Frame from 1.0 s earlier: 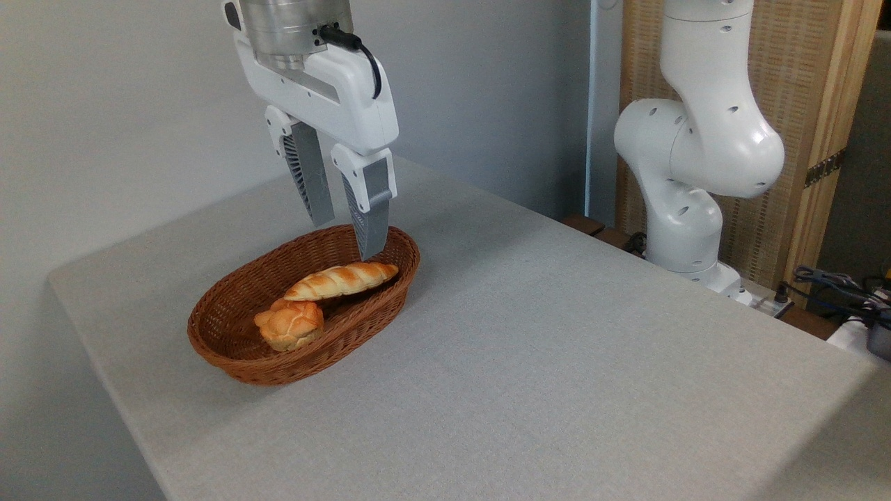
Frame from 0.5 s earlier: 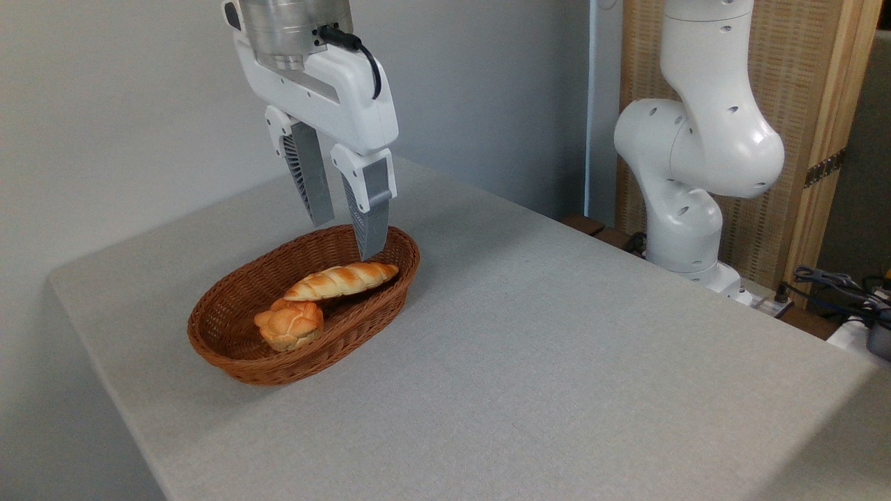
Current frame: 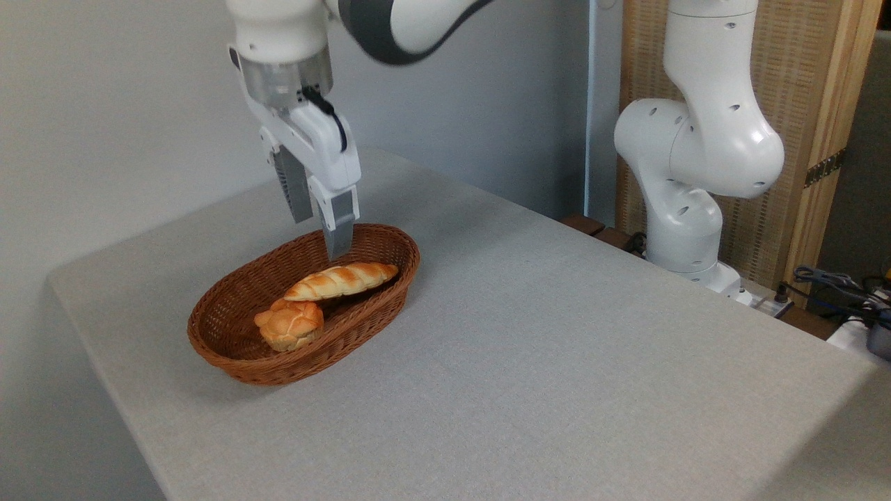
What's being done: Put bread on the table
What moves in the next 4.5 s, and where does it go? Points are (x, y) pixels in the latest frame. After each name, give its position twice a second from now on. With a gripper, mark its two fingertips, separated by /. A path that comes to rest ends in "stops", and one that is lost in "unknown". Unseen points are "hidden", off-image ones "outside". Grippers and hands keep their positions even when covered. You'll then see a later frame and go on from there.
long croissant bread: (341, 281) (341, 281) (341, 281) (341, 280) (344, 284) (361, 307) (378, 329) (393, 369) (395, 422) (393, 427)
robot gripper: (303, 220)/(340, 256) (320, 255)/(355, 285) (317, 271)/(348, 304) (318, 277)/(344, 305) (324, 285)/(344, 306) (342, 309)/(360, 328) (360, 333)/(375, 350) (358, 342)/(388, 373) (336, 330)/(379, 370) (331, 230)/(380, 259)

